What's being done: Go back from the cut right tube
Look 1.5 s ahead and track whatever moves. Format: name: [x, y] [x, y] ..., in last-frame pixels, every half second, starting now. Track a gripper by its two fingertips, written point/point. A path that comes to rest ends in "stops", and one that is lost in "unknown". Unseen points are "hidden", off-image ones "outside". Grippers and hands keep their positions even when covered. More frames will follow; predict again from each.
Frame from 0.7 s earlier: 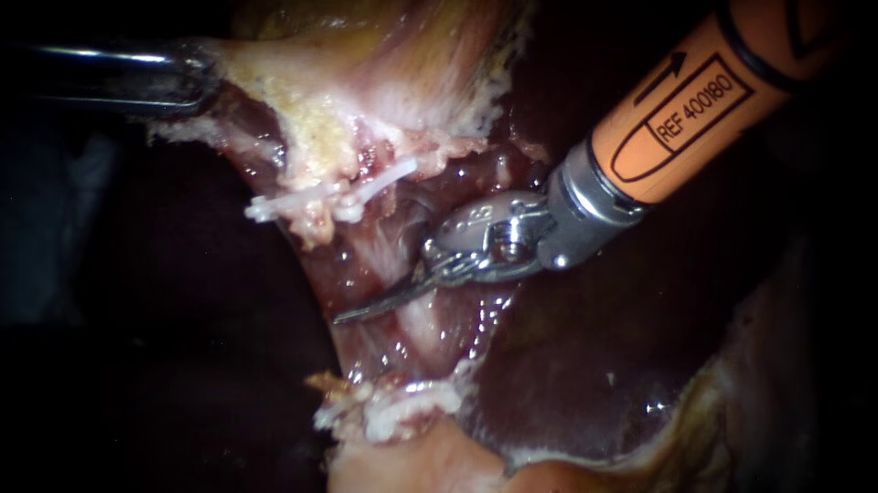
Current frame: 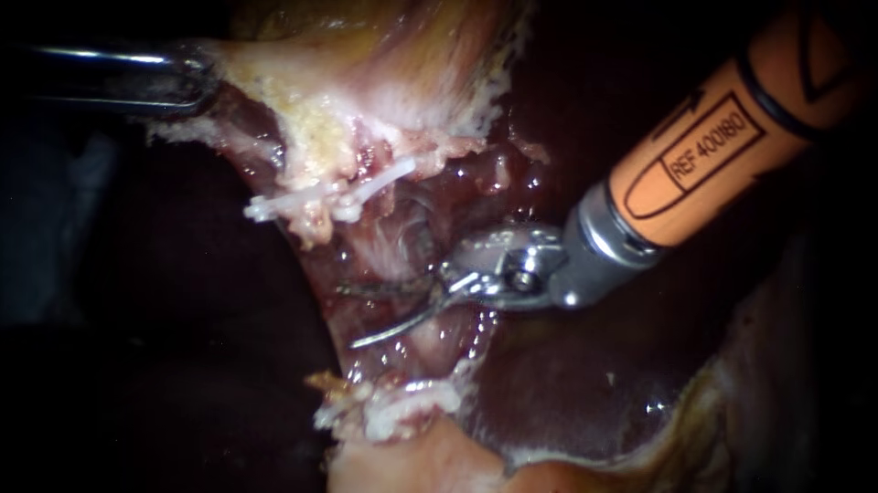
yellowish gallbladder: [368, 85] [367, 83] [378, 83] [401, 86]
left gripper: [230, 63]/[224, 93] [230, 62]/[223, 92] [247, 66]/[240, 96] [288, 78]/[280, 107]
right gripper: [333, 289]/[351, 345] [477, 253]/[477, 330] [539, 243]/[540, 322] [545, 240]/[545, 318]

